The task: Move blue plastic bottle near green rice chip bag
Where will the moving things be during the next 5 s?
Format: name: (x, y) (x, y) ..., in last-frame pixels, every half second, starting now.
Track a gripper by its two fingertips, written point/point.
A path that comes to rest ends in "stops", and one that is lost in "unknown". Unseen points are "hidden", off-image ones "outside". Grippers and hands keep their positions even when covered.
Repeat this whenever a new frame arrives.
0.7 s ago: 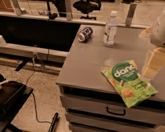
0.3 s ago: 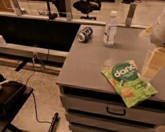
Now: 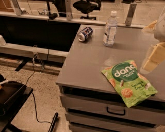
robot gripper with yellow fingers: (142, 72)/(142, 31) (135, 54)/(142, 21) (126, 41)/(137, 17) (125, 40)/(136, 17) (121, 35)/(132, 14) (115, 29)/(127, 11) (110, 27)/(122, 10) (105, 29)/(117, 13) (102, 30)/(111, 19) (102, 30)/(107, 23) (107, 30)/(111, 24)

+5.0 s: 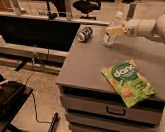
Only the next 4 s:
clear plastic bottle with white cap: (113, 31) (119, 33) (126, 34) (128, 38) (128, 41) (127, 44) (126, 44) stops
robot gripper with yellow fingers: (107, 30)/(111, 24) (114, 33)/(118, 26) (120, 35)/(124, 27) (123, 40)/(125, 31) (124, 44)/(125, 34) (125, 49)/(124, 34) (128, 54)/(124, 31) (129, 54)/(126, 32) (133, 54)/(131, 32)

